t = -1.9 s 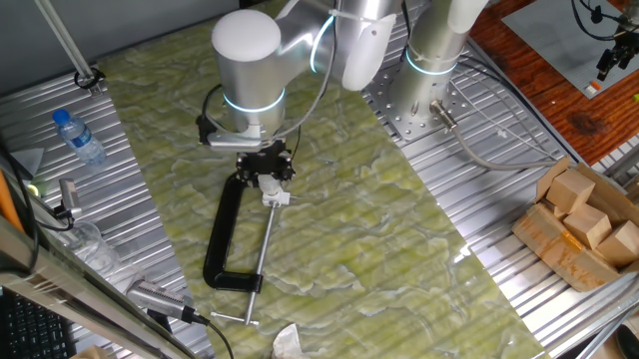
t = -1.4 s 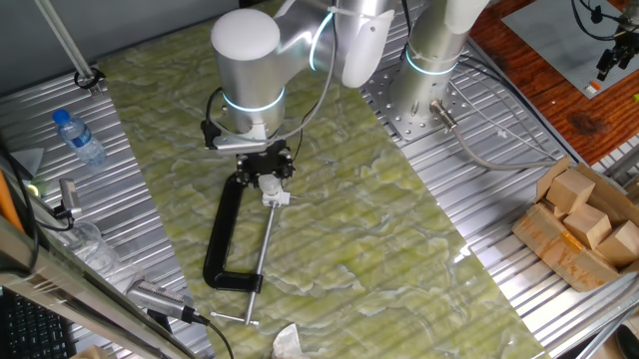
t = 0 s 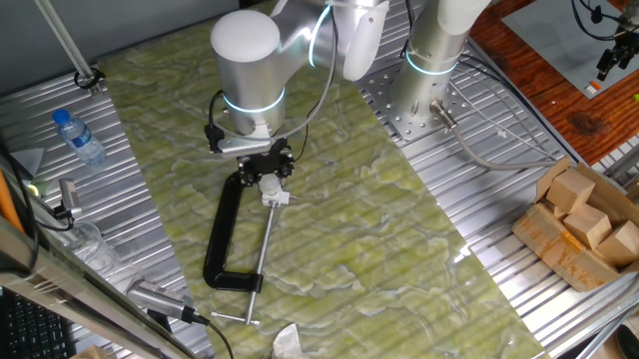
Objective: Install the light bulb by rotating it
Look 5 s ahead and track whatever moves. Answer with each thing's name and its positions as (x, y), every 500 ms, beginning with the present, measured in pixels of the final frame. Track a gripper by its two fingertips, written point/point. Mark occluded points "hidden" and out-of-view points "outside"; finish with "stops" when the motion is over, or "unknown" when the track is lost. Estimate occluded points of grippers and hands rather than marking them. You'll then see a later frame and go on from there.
gripper: (284, 181)/(264, 185) (284, 182)/(264, 184) (283, 185)/(264, 182) (282, 188)/(265, 179) (279, 190)/(267, 176) (277, 191)/(269, 175) (276, 192)/(270, 176) (275, 192)/(271, 175) (276, 192)/(269, 175) (280, 196)/(265, 169) (281, 191)/(264, 175)

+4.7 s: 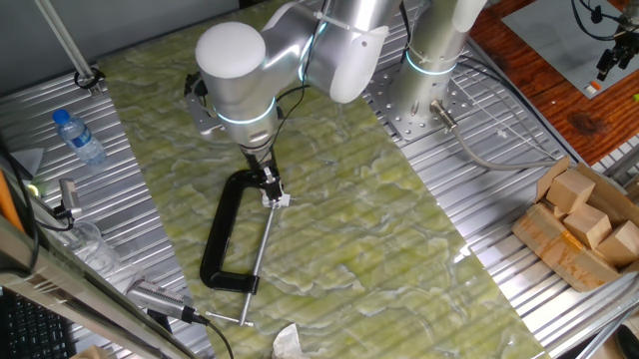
gripper: (280, 196)/(265, 169) (281, 191)/(264, 175) (287, 189)/(258, 175) (289, 186)/(257, 179) (289, 186)/(256, 182) (285, 187)/(260, 184) (285, 186)/(260, 184) (285, 187)/(262, 185) (283, 187)/(263, 184) (282, 190)/(264, 183) (280, 192)/(266, 180)

